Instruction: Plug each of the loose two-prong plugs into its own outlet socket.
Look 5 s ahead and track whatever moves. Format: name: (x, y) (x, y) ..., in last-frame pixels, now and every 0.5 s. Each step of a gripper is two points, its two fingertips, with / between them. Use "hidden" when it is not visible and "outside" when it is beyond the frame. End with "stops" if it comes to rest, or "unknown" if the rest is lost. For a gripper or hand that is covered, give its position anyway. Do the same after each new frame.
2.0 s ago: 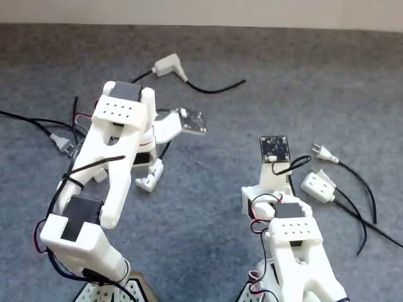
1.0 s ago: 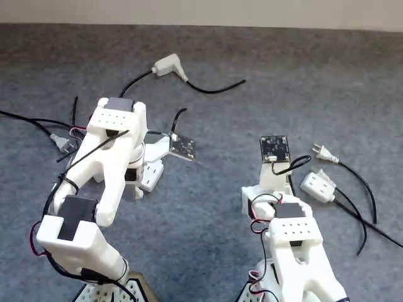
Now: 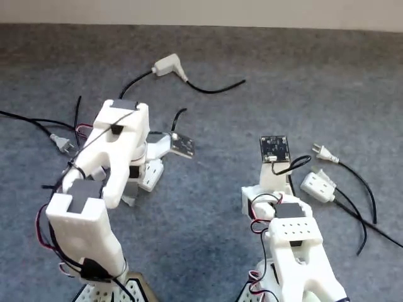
left gripper: (130, 186)/(128, 199) (119, 184)/(115, 202) (124, 187)/(121, 202) (126, 188)/(123, 202) (127, 187)/(124, 201) (123, 185)/(120, 201) (124, 186)/(121, 202) (125, 191)/(122, 209) (124, 194)/(122, 214) (126, 193)/(124, 211) (128, 192)/(126, 207)

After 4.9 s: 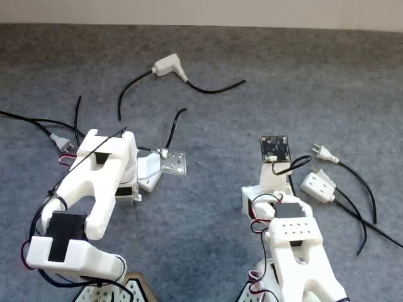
white two-prong plug: (133, 198) (130, 203) (129, 204) (127, 205) (127, 205) (129, 204) (130, 204) (131, 203) hidden hidden hidden
left gripper: (128, 191)/(127, 206) (125, 196)/(123, 211) (123, 196)/(121, 215) (121, 197)/(118, 219) (120, 198)/(117, 221) (122, 198)/(119, 217) (124, 198)/(122, 213) (123, 193)/(122, 206) (120, 181)/(119, 193) (123, 165)/(127, 174) (147, 147)/(158, 153)

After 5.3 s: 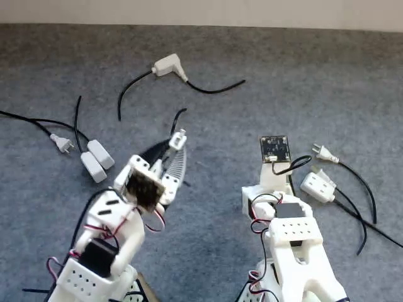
white two-prong plug: (178, 141) (196, 149) (201, 153) hidden (200, 149) (195, 147) hidden hidden hidden hidden hidden
left gripper: (172, 139)/(184, 146) (192, 144)/(203, 153) (197, 148)/(208, 157) (196, 148)/(208, 157) (196, 146)/(206, 153) (192, 143)/(202, 149) (173, 147)/(183, 151) (145, 155)/(156, 156) (122, 162)/(133, 160) (124, 169)/(134, 164) (124, 174)/(134, 167)
right gripper: (269, 184)/(279, 183) (261, 148)/(272, 146) (217, 131)/(233, 127) (171, 162)/(184, 154) (219, 139)/(231, 134) (246, 128)/(257, 124) (259, 136)/(270, 133) (271, 152)/(282, 151) (281, 165)/(292, 165) stops

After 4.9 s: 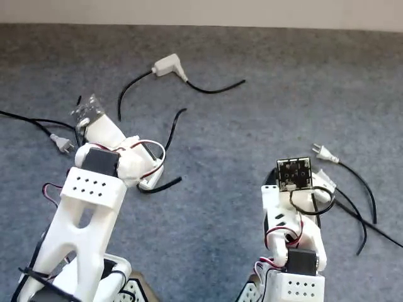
white two-prong plug: hidden hidden hidden hidden hidden hidden (143, 176) (143, 176) (144, 179) (150, 181) (147, 185)
white outlet socket: (150, 175) (150, 175) (150, 175) (150, 175) (151, 175) (152, 176) (152, 175) (152, 175) (155, 179) (161, 176) (161, 179)
left gripper: (124, 173)/(133, 166) (126, 180)/(135, 172) (129, 182)/(138, 174) (131, 182)/(139, 174) (134, 181)/(143, 174) (136, 181)/(145, 174) (137, 180)/(147, 174) (138, 180)/(148, 173) (137, 179)/(152, 177) (145, 174)/(161, 182) (149, 179)/(156, 194)

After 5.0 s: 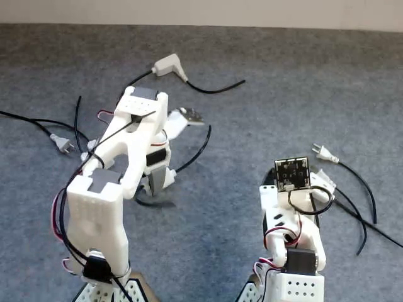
white two-prong plug: (147, 185) (154, 176) hidden hidden hidden hidden (178, 122) stops
white outlet socket: (161, 179) (167, 170) (173, 122) hidden hidden hidden (174, 108) stops
white outlet socket: (93, 167) (93, 167) (93, 167) (93, 167) (93, 167) (93, 167) (93, 167) (93, 167) (90, 170) (91, 168) (114, 187)
white outlet socket: (101, 154) (101, 154) (101, 154) (101, 154) (101, 154) (101, 154) (101, 154) (103, 156) (104, 160) (109, 158) (135, 183)
left gripper: (149, 179)/(156, 194) (155, 170)/(160, 186) (162, 126)/(173, 136) (149, 113)/(164, 119) (105, 115)/(126, 116) (54, 119)/(82, 114) (44, 138)/(75, 133) (73, 162)/(110, 156) (78, 169)/(120, 164) (82, 166)/(122, 173) (108, 184)/(139, 203)

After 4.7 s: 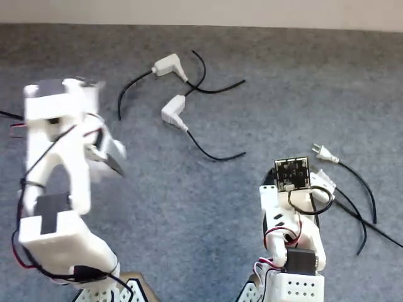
white outlet socket: (93, 167) (127, 200) (126, 197) (129, 194) (142, 192) (144, 195) (144, 193) (144, 173) (145, 164) stops
white outlet socket: (113, 155) (150, 201) (148, 199) (150, 198) (159, 201) (158, 209) stops
left gripper: (85, 164)/(124, 176) (123, 198)/(149, 221) (122, 195)/(146, 219) (125, 193)/(145, 217) (140, 189)/(151, 218) (141, 190)/(149, 222) (138, 186)/(143, 205) (120, 158)/(128, 176) (81, 136)/(108, 139) (61, 142)/(97, 122) (54, 151)/(79, 124)

